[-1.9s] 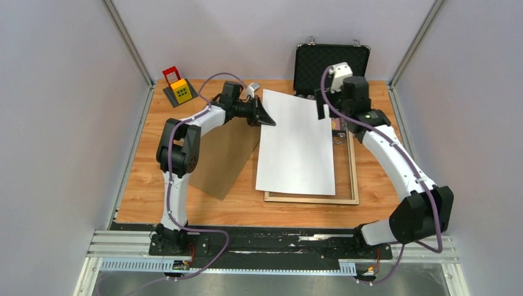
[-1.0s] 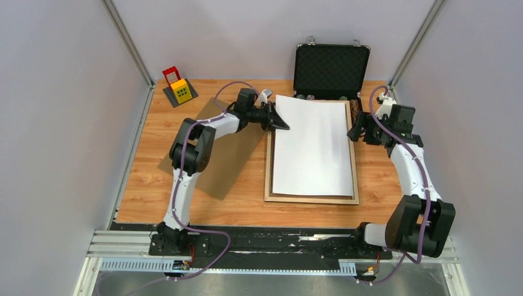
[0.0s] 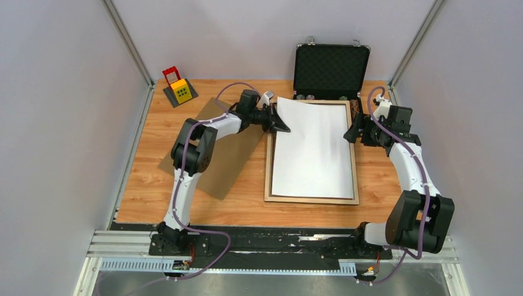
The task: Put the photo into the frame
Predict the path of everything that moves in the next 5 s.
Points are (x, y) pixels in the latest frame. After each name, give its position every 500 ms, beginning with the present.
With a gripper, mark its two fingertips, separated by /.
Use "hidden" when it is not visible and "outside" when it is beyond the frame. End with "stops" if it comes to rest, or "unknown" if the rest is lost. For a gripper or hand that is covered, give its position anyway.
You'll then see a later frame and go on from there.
robot's left gripper: (291, 131)/(291, 131) (290, 134)/(290, 134) (289, 136)/(289, 136) (288, 135)/(288, 135) (287, 135)/(289, 134) (283, 135)/(292, 129) (277, 132)/(292, 126) (274, 128)/(290, 123) (270, 125)/(287, 122) (255, 112)/(274, 117) (228, 118)/(247, 128)
robot's right gripper: (345, 136)/(362, 138) (345, 136)/(362, 138) (345, 136)/(362, 138) (344, 136)/(361, 138) (344, 136)/(361, 139) (343, 138)/(360, 140) (343, 138)/(360, 140) (343, 138)/(360, 140) (343, 138)/(360, 140) (336, 141)/(353, 141) (308, 144)/(324, 134)

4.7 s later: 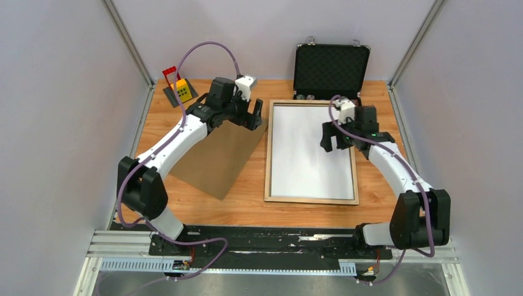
robot's left gripper: (243, 114)/(262, 123) (216, 120)/(237, 130) (211, 122)/(231, 131) (209, 122)/(230, 131) (208, 122)/(229, 132) (208, 122)/(229, 132) (203, 122)/(224, 130) (179, 130)/(200, 131) (174, 132)/(192, 133) (177, 138)/(195, 137) (178, 141)/(196, 140)
robot's right gripper: (321, 144)/(338, 138) (301, 136)/(316, 127) (292, 124)/(307, 116) (292, 122)/(307, 114) (293, 121)/(308, 113) (291, 122)/(306, 113) (291, 120)/(306, 111) (262, 117)/(278, 106) (233, 139)/(249, 134) (236, 149)/(253, 150) (235, 154)/(252, 156)

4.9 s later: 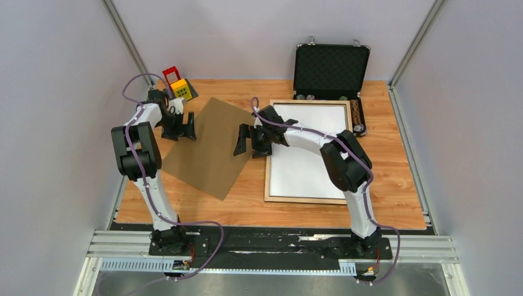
brown backing board: (215, 147) (213, 148) (213, 150) (213, 152) (212, 152) (213, 152) (214, 153) (215, 151) (217, 143) (219, 138) (225, 136)
robot's left gripper: (178, 140)/(196, 140) (177, 143)/(195, 143) (176, 156)/(194, 155) (168, 140)/(187, 139) (174, 145)/(192, 143) (178, 146)/(195, 143) (182, 147)/(197, 144) (180, 142)/(194, 140) (185, 126)/(196, 127) (192, 120)/(203, 123) (203, 115)/(213, 121)
robot's right gripper: (236, 154)/(253, 157) (233, 154)/(251, 156) (235, 152)/(253, 152) (236, 151)/(254, 151) (238, 150)/(257, 149) (238, 151)/(257, 150) (236, 151)/(253, 151) (237, 150)/(254, 151) (236, 151)/(252, 152) (234, 152)/(243, 153) (241, 156)/(246, 156)

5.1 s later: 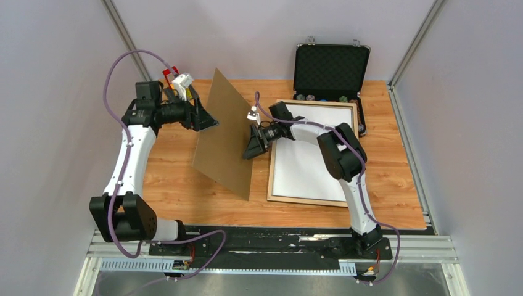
brown backing board: (226, 135) (227, 135) (222, 137) (210, 134) (207, 132) (214, 132) (230, 135) (235, 142) (231, 147) (233, 146) (253, 138)
robot's left gripper: (209, 118)/(219, 123) (216, 125)/(223, 126) (214, 123)/(214, 123) (202, 119)/(202, 119) (201, 116)/(214, 117) (210, 121)/(227, 124) (216, 125)/(232, 129) (213, 124)/(230, 129) (209, 123)/(227, 128) (201, 130)/(220, 134) (197, 127)/(216, 131)
robot's right gripper: (243, 158)/(247, 159) (246, 156)/(250, 156) (245, 148)/(250, 146) (244, 135)/(252, 134) (241, 125)/(250, 127) (238, 113)/(246, 117) (234, 116)/(243, 121) (236, 118)/(245, 123) (245, 129)/(248, 130) (255, 136)/(255, 136) (273, 124)/(273, 124)

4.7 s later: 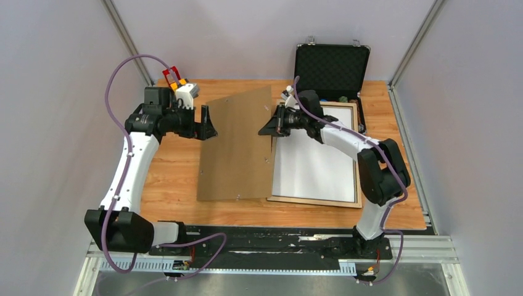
brown backing board: (238, 146) (266, 131) (290, 123) (306, 119) (313, 114) (315, 114) (316, 114) (318, 111) (320, 109) (320, 109) (324, 114)
robot's left gripper: (197, 130)/(217, 133) (197, 126)/(216, 130) (211, 126)/(227, 133) (258, 136)/(270, 158) (286, 154)/(294, 181) (291, 148)/(300, 174) (292, 148)/(300, 173) (289, 148)/(296, 172) (285, 142)/(292, 165) (273, 136)/(282, 159) (263, 137)/(272, 161)
robot's right gripper: (260, 132)/(260, 132) (288, 118)/(288, 118) (318, 117)/(318, 117) (332, 113)/(332, 113) (340, 112)/(340, 112) (341, 112)/(341, 112) (341, 112)/(341, 112) (341, 112)/(341, 112) (342, 111)/(342, 111) (344, 112)/(344, 112) (348, 115)/(348, 115)

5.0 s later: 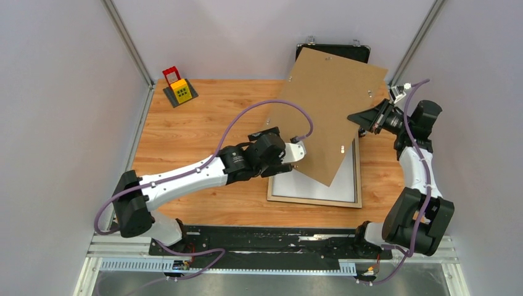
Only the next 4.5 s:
brown backing board: (324, 114) (328, 131) (327, 142) (326, 147) (325, 146) (325, 146) (327, 145) (328, 148) (327, 150) (325, 151)
robot's left gripper: (263, 137)/(272, 161) (249, 139)/(258, 165) (244, 124)/(259, 143) (265, 127)/(279, 141) (280, 132)/(293, 142) (287, 136)/(297, 143) (287, 146)/(293, 149) (288, 148)/(298, 153) (277, 129)/(290, 137) (270, 124)/(284, 134)
robot's right gripper: (348, 116)/(348, 116) (351, 129)/(351, 129) (353, 140)/(353, 140) (356, 144)/(356, 144) (356, 143)/(356, 143) (356, 141)/(356, 141) (357, 137)/(357, 137) (359, 135)/(359, 135) (357, 138)/(357, 138) (354, 140)/(354, 140)

